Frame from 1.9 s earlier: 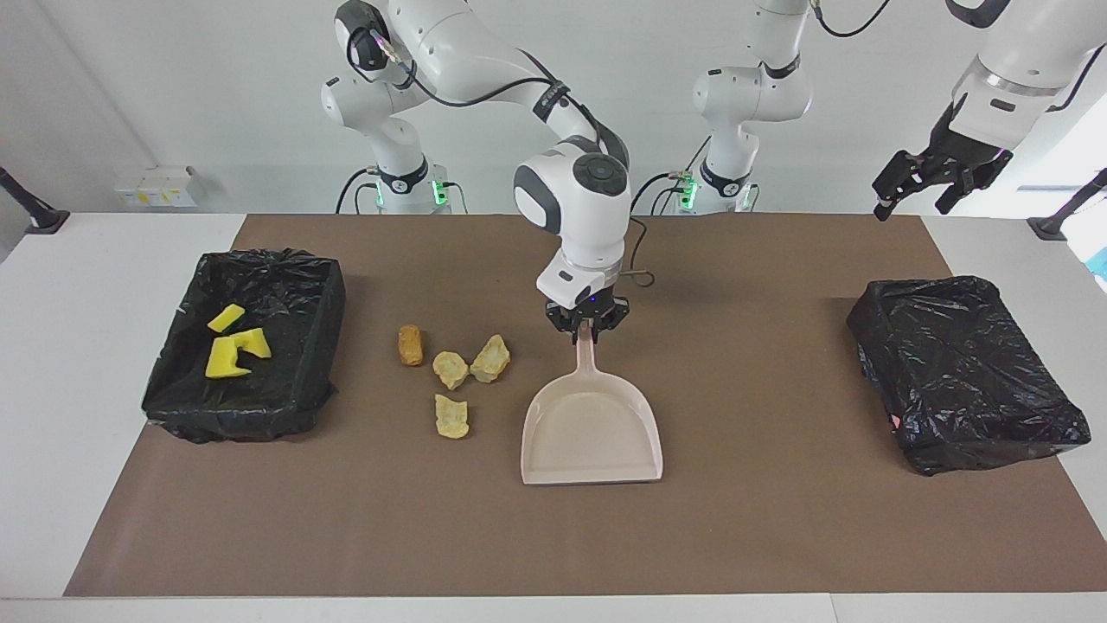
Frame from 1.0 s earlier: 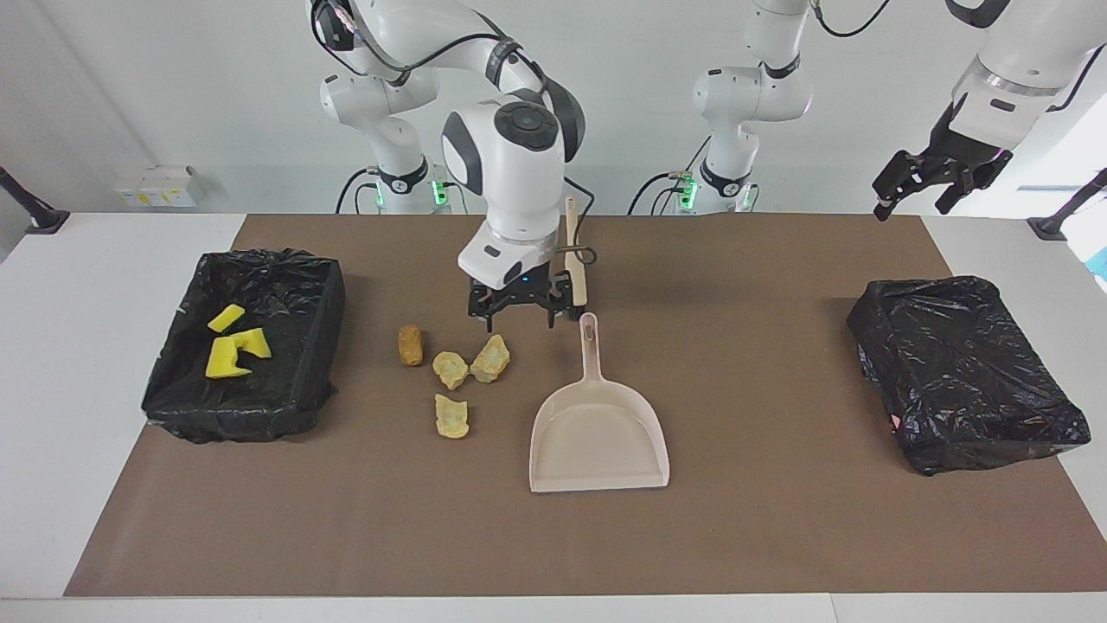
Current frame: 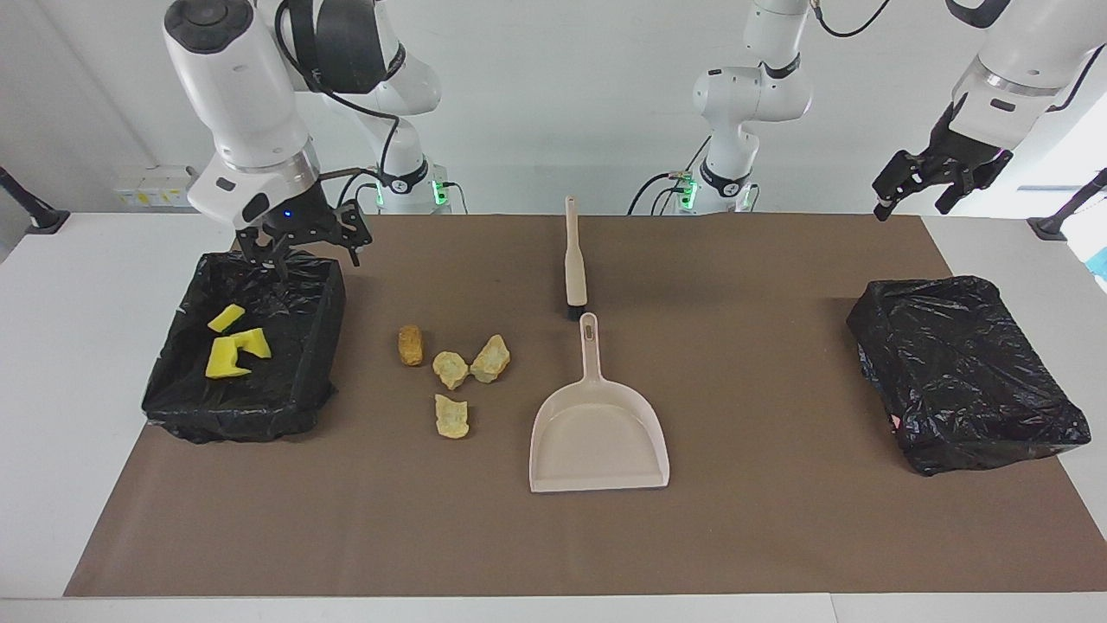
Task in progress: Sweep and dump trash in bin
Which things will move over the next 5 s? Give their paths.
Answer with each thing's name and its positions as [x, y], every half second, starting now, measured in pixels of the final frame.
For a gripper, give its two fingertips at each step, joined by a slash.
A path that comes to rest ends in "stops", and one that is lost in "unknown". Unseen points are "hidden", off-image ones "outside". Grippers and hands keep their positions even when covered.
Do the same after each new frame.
beige hand brush: [574, 261] [574, 261] [574, 261] [574, 261] [574, 261] [574, 261] [574, 261] [574, 261] [566, 263] [519, 262] [439, 276]
robot's left gripper: [884, 216]/[942, 209] [884, 216]/[942, 209] [884, 216]/[942, 209] [884, 216]/[942, 209] [884, 215]/[941, 208] [864, 205]/[922, 201] [730, 244]/[787, 252] [664, 281]/[716, 291] [588, 312]/[637, 319] [572, 318]/[620, 326] [572, 329]/[619, 336]
robot's right gripper: [287, 273]/[353, 262] [298, 251]/[358, 239] [397, 233]/[451, 223] [478, 231]/[527, 224] [537, 230]/[582, 227] [558, 229]/[597, 229] [561, 234]/[589, 235] [558, 234]/[584, 236] [562, 232]/[573, 233] [522, 218]/[533, 220] [432, 234]/[445, 236]

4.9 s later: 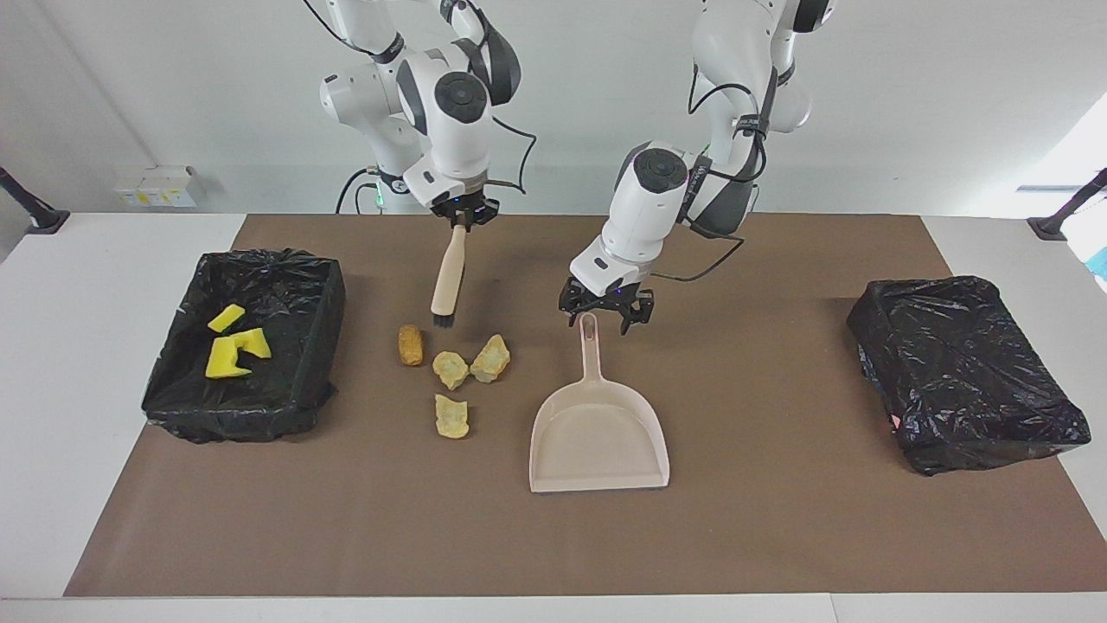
pale pink dustpan: [598, 427] [598, 427] [601, 426] [613, 419] [627, 406] [637, 380] [641, 356] [648, 338] [624, 324] [611, 316] [609, 315]
beige hand brush: [450, 270] [402, 295] [385, 312] [426, 320] [465, 325] [469, 327] [460, 330] [418, 344] [444, 357] [497, 347] [559, 316]
brown oval bread piece: [410, 344] [410, 344] [420, 343] [456, 340] [492, 337] [515, 330] [532, 323] [538, 320] stops
round orange-crusted bread piece: [450, 369] [450, 369] [454, 370] [469, 373] [489, 377] [499, 381] [500, 385] [518, 378] [510, 381] [542, 359] [602, 334]
pale yellow bread chunk: [491, 358] [491, 358] [494, 359] [505, 362] [522, 363] [539, 355] [550, 342] [553, 337] [553, 337] [569, 327] [601, 311]
flat pale yellow bread piece: [451, 415] [451, 415] [451, 415] [451, 415] [451, 415] [451, 415] [451, 415] [454, 415] [474, 413] [527, 395] [588, 367]
robot's left gripper: [572, 325]/[620, 332] [569, 339]/[616, 345] [573, 346]/[601, 350] [579, 349]/[595, 351] [645, 317]/[662, 322] [671, 297]/[685, 308] [704, 295]/[714, 308] [722, 289]/[730, 303] [692, 276]/[701, 289] [673, 266]/[681, 278] [673, 266]/[682, 278]
robot's right gripper: [453, 227]/[465, 229] [375, 256]/[388, 257] [383, 270]/[396, 272] [413, 290]/[425, 290] [461, 286]/[473, 285] [500, 282]/[512, 281] [479, 278]/[492, 276] [406, 296]/[420, 296] [404, 327]/[417, 325] [467, 311]/[479, 306] [532, 280]/[543, 274]

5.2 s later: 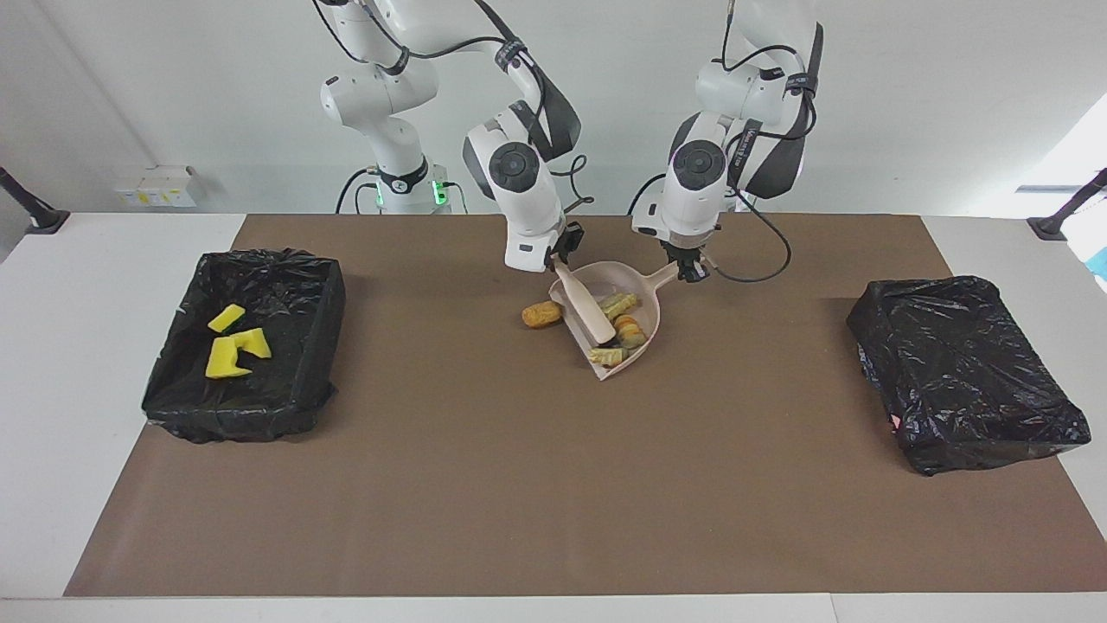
pale pink dustpan: [609, 315] [609, 315] [609, 315] [609, 315] [609, 315] [609, 315] [618, 327] [622, 329] [625, 327] [641, 324] [684, 324]
beige hand brush: [583, 301] [549, 294] [487, 296] [532, 287] [561, 291] [534, 306] [556, 353] [589, 329] [560, 306] [544, 275] [574, 257]
brown oval bread piece: [541, 315] [540, 313] [540, 313] [548, 310] [599, 286] [600, 286] [612, 297] [617, 299] [621, 297] [636, 294] [678, 294]
round orange-crusted bread piece: [628, 331] [626, 332] [626, 332] [626, 332] [628, 332] [628, 332] [634, 347] [640, 348] [641, 345] [653, 345] [696, 349]
pale yellow bread chunk: [617, 306] [614, 308] [614, 308] [614, 308] [622, 306] [623, 306] [630, 319] [637, 322] [640, 321] [655, 319] [699, 321]
flat pale yellow bread piece: [607, 356] [595, 362] [595, 362] [595, 362] [595, 362] [595, 362] [599, 373] [609, 364] [619, 362] [630, 357] [674, 360]
robot's left gripper: [673, 266]/[682, 278] [673, 266]/[682, 278] [673, 266]/[682, 278] [674, 267]/[683, 279] [674, 267]/[682, 279] [674, 267]/[682, 279] [682, 283]/[690, 295] [694, 292]/[701, 305] [693, 292]/[699, 305] [713, 300]/[719, 315] [763, 307]/[768, 322]
robot's right gripper: [553, 269]/[563, 262] [521, 256]/[533, 250] [474, 254]/[486, 252] [520, 252]/[531, 249] [548, 252]/[560, 248] [515, 269]/[527, 265] [526, 320]/[538, 316] [559, 292]/[570, 286] [521, 270]/[533, 266] [536, 234]/[548, 233] [571, 221]/[582, 221]

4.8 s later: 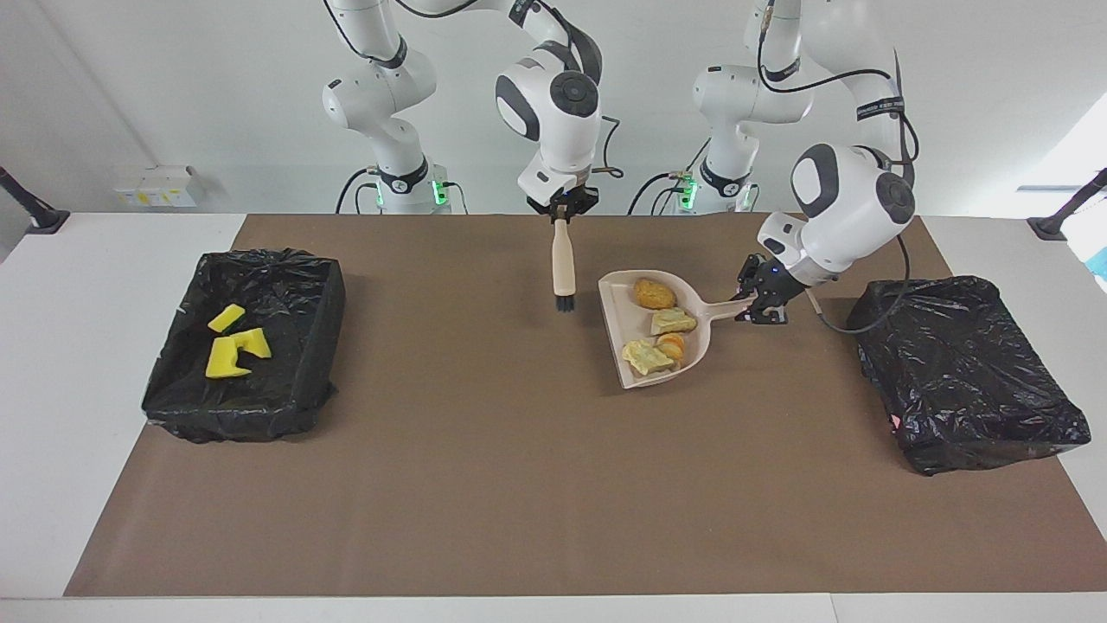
pale pink dustpan: [659, 324] [728, 325] [844, 317] [926, 302] [1003, 298] [1057, 308] [1064, 313] [1072, 293] [1012, 287] [901, 301] [765, 341]
beige hand brush: [562, 258] [595, 254] stops
brown oval bread piece: [654, 294] [719, 294] [826, 281] [903, 269] [974, 265] [1026, 276] [957, 305] [965, 310] stops
round orange-crusted bread piece: [669, 346] [742, 353] [860, 341] [945, 324] [1029, 315] [1096, 322] [985, 360] [979, 345] stops
pale yellow bread chunk: [673, 320] [743, 324] [855, 310] [937, 296] [1015, 286] [1076, 296] [939, 356] [936, 368] stops
flat pale yellow bread piece: [647, 358] [719, 363] [843, 357] [929, 340] [1012, 332] [1069, 346] [989, 398] [996, 415] stops
robot's left gripper: [737, 306]/[742, 320] [812, 303]/[819, 319] [930, 281]/[940, 298] [1008, 264]/[1020, 279] [1092, 242]/outside outside outside outside outside [1001, 250]/[1014, 267] [842, 286]/[852, 302]
robot's right gripper: [555, 221]/[568, 221] [585, 224]/[595, 224] [573, 220]/[602, 221] [547, 210]/[591, 208] [471, 210]/[521, 200] [353, 227]/[409, 214] [276, 243]/[339, 235] [250, 242]/[314, 241] stops

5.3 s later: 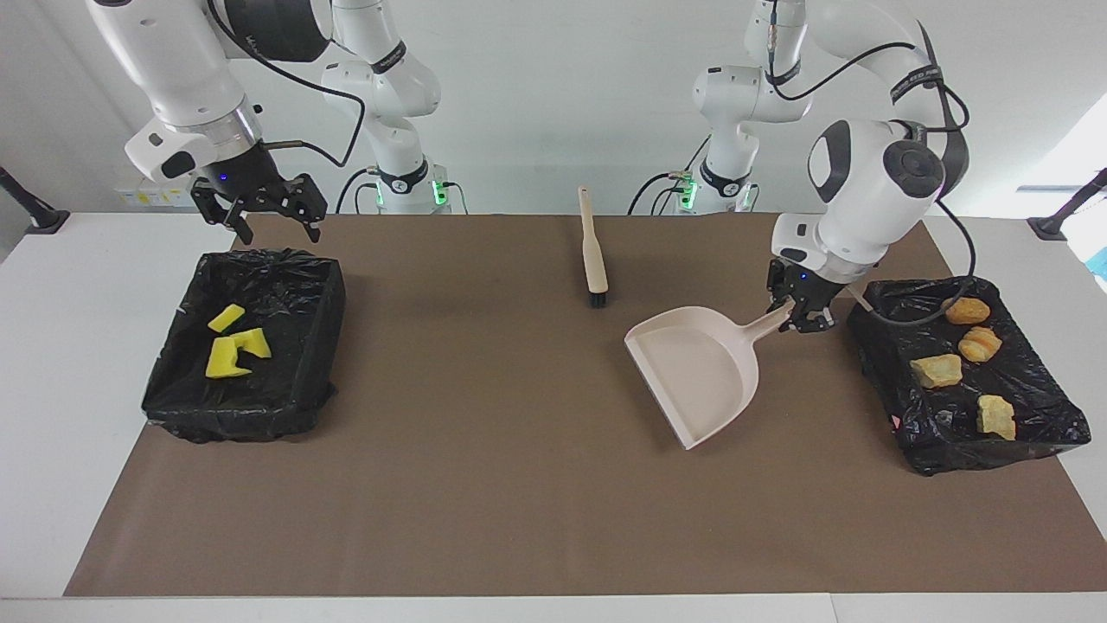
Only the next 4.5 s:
pale pink dustpan: [697, 369] [671, 405] [633, 408] [610, 413] stops
robot's left gripper: [774, 314]/[785, 329] [708, 322]/[724, 331] [642, 318]/[659, 323] [618, 333]/[634, 337] [611, 332]/[627, 335] [597, 325]/[640, 332] [624, 291]/[674, 299] [735, 260]/[788, 262] [848, 248]/[906, 247] [860, 229]/[920, 228]

